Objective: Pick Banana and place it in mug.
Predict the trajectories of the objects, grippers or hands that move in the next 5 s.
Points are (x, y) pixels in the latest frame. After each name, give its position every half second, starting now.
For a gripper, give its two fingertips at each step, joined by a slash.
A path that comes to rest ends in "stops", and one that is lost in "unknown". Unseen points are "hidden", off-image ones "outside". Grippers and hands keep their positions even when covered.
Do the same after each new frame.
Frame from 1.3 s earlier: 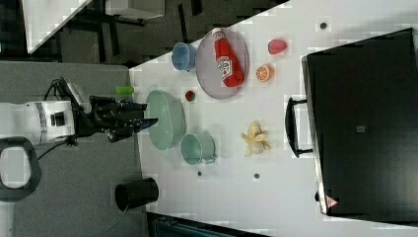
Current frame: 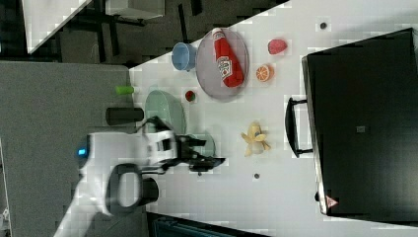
peeled yellow toy banana: (255, 139) (255, 139) (257, 142) (256, 143) (239, 147) (213, 152) (187, 158) (178, 159) (181, 157) (184, 155) (193, 156)
black robot gripper: (225, 160)/(206, 142) (255, 152)/(247, 152) (269, 142)/(260, 142) (263, 140)/(258, 140) (244, 143)/(240, 143) (217, 148)/(214, 149) (190, 154)/(187, 155) (181, 156)/(178, 157) (184, 155)/(181, 156) (187, 155)/(184, 155) (188, 156)/(183, 157)

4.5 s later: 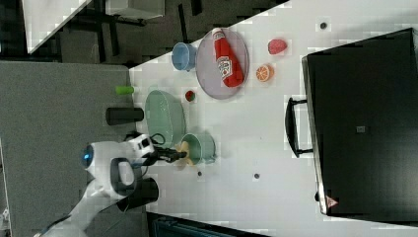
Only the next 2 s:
peeled yellow toy banana: (184, 155) (192, 156) stops
black robot gripper: (187, 155)/(184, 155) (188, 156)/(183, 157) (180, 161)/(170, 155) (167, 168)/(153, 151) (155, 175)/(135, 147)

